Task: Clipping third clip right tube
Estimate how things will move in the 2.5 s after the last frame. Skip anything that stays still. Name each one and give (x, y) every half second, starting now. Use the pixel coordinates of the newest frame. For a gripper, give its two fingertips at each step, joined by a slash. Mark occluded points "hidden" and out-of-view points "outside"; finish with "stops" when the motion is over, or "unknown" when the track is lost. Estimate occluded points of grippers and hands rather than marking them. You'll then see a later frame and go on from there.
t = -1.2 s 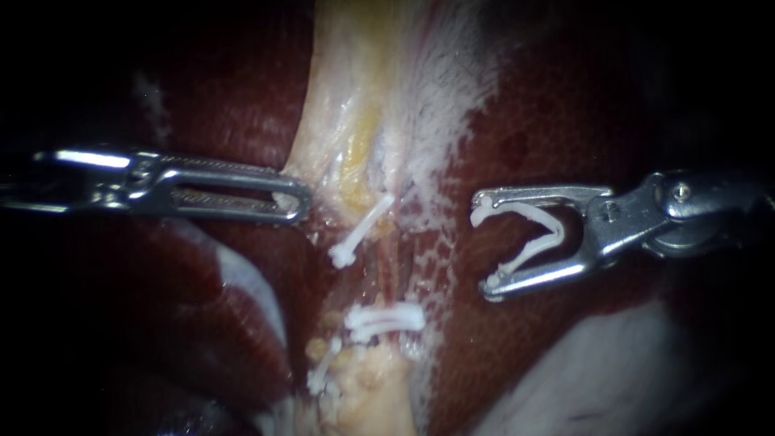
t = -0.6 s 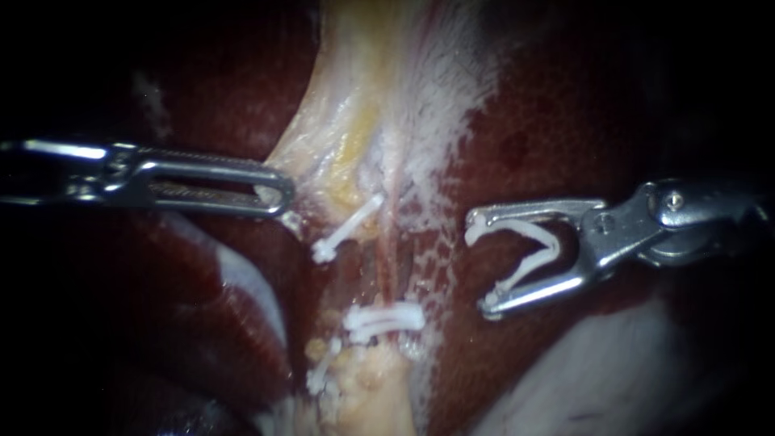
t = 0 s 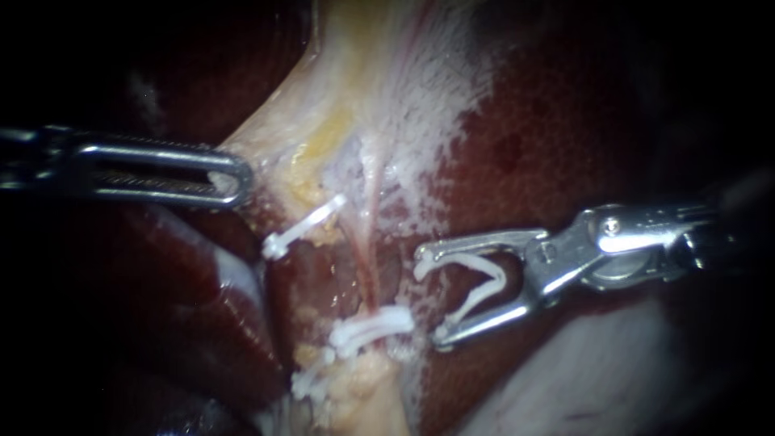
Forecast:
white surgical clip: (463, 288) (428, 288) (403, 293) (378, 305) (374, 306) (370, 306)
white surgical clip: (304, 228) (299, 240) stops
left gripper: (251, 182)/(243, 167) (243, 199)/(236, 184) (243, 207)/(236, 191) stops
right gripper: (417, 253)/(436, 343) (385, 255)/(399, 340) (364, 262)/(375, 345) (339, 279)/(351, 360) (335, 285)/(343, 353) (330, 292)/(336, 346)

